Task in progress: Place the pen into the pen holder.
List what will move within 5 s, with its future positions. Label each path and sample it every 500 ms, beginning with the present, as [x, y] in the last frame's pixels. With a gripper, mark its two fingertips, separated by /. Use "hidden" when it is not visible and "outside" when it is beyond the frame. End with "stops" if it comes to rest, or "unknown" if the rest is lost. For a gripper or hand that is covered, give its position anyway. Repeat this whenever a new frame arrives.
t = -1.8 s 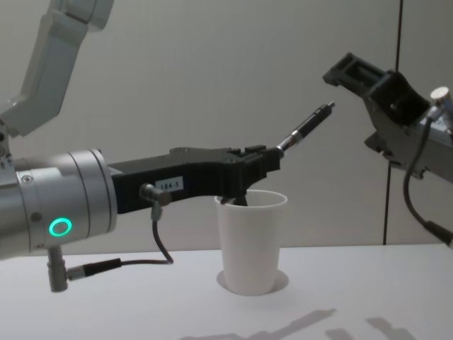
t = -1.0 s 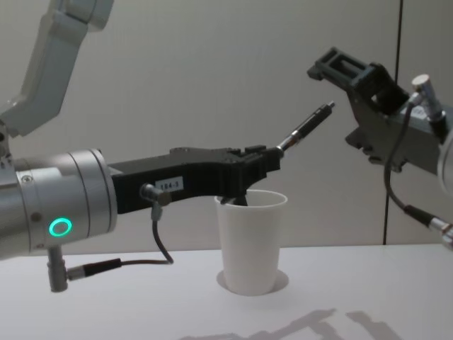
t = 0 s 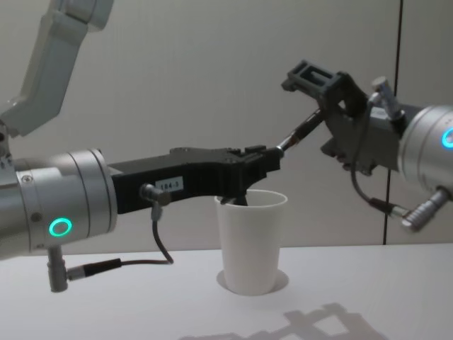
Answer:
black and silver pen: [278, 153] [278, 153] [278, 153] [278, 153] [279, 153] [279, 154] [286, 150] [297, 143] [322, 133] [339, 115] [340, 101]
left gripper: [275, 159]/[260, 154] [275, 159]/[260, 154] [275, 159]/[261, 154] [275, 159]/[261, 154] [283, 160]/[255, 153] [293, 162]/[247, 153] [299, 163]/[242, 152] [301, 164]/[239, 152] stops
right gripper: [287, 85]/[326, 149] [280, 95]/[312, 147] [275, 106]/[300, 143] [282, 117]/[293, 134] [283, 120]/[292, 132] [283, 120]/[292, 132] [290, 114]/[298, 127] [301, 105]/[310, 118] [326, 94]/[334, 107] [339, 75]/[349, 86] [333, 60]/[345, 68]

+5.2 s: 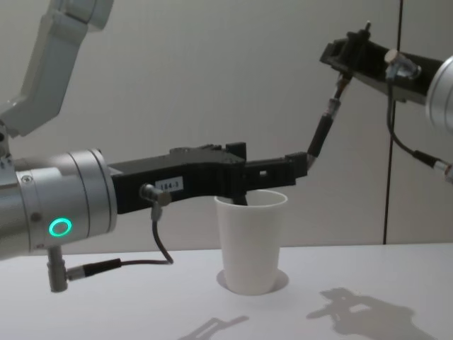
black and silver pen: [338, 98] [325, 100] [317, 102] [309, 104] [297, 111] [282, 127] [271, 168] [268, 225] stops
right gripper: [326, 55]/[339, 62] [307, 60]/[321, 63] [298, 64]/[312, 66] [289, 68]/[303, 70] [278, 76]/[291, 77] [263, 93]/[276, 94] [248, 109]/[267, 109] [234, 119]/[267, 116] [234, 104]/[286, 102] [274, 72]/[337, 74] [323, 61]/[389, 65]

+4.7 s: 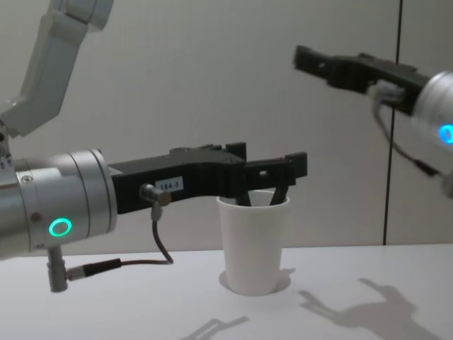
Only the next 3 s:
left gripper: [302, 164]/[238, 152] [299, 165]/[236, 152] [292, 167]/[229, 153] [266, 174]/[202, 155] [239, 178]/[173, 154] [226, 175]/[158, 151] [225, 174]/[157, 150]
right gripper: [299, 57]/[365, 62] [338, 64]/[406, 68] [372, 84]/[441, 86] [386, 158]/[449, 152] [392, 188]/[452, 178] stops

